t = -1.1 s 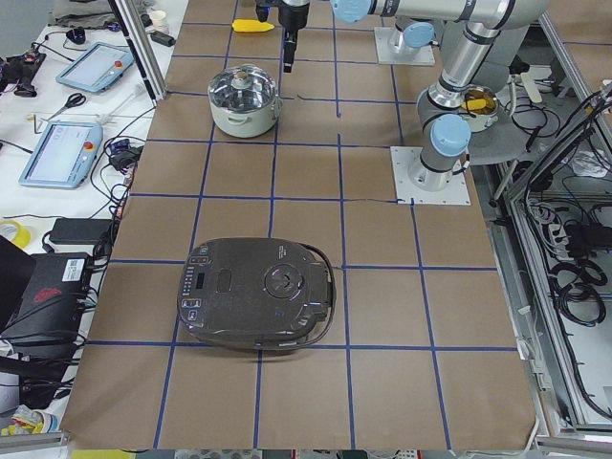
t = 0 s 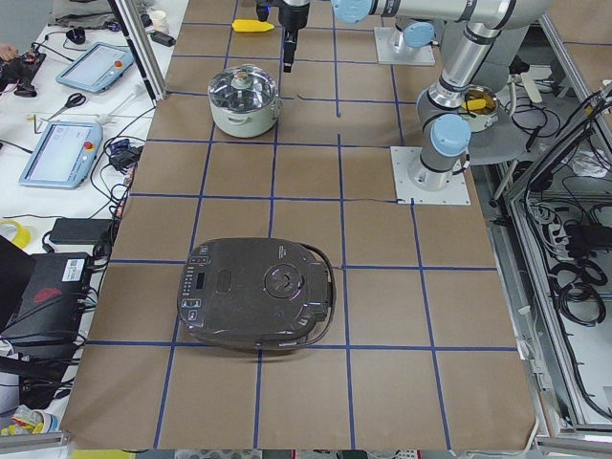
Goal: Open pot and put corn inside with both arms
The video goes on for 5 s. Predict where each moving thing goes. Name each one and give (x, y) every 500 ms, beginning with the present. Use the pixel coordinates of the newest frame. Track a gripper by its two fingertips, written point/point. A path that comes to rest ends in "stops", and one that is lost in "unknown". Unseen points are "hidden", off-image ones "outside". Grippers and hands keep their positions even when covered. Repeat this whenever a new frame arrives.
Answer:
right gripper: (288, 73)/(288, 67) (288, 71)/(288, 66) (289, 71)/(289, 65) (292, 71)/(292, 65) (295, 71)/(295, 65) (286, 73)/(286, 67) (265, 79)/(265, 72) (244, 84)/(244, 77) (240, 85)/(240, 78) stops

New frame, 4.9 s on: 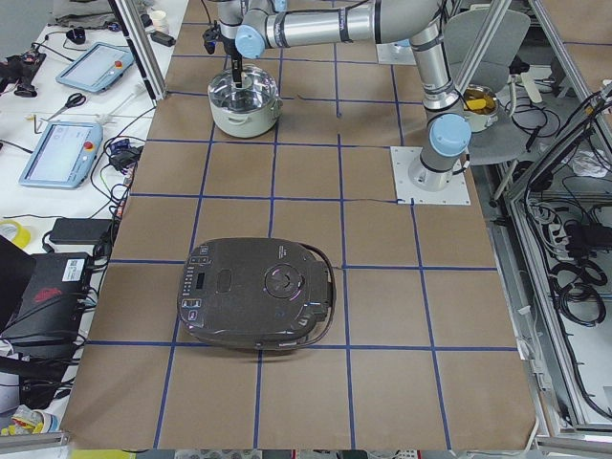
glass pot lid: (243, 87) (236, 83) (234, 92) (242, 131) (251, 169) (261, 184) (265, 191) (266, 195) stops
yellow corn cob: hidden hidden hidden hidden (238, 65) (239, 76) (242, 94) (243, 104) stops
right gripper: (238, 87)/(238, 81) (234, 81)/(234, 76) (232, 89)/(232, 84) (239, 128)/(239, 122) (245, 167)/(245, 161) (256, 182)/(256, 177) (262, 189)/(262, 184) (264, 194)/(264, 187) (263, 189)/(263, 183) (257, 175)/(257, 168) (251, 160)/(251, 152)
left gripper: (251, 30)/(251, 24) (250, 30)/(250, 24) (249, 34)/(249, 29) (245, 50)/(245, 44) (242, 65)/(242, 60) (240, 79)/(240, 73) (239, 78)/(239, 71) (245, 58)/(245, 51) (252, 39)/(252, 32) outside outside

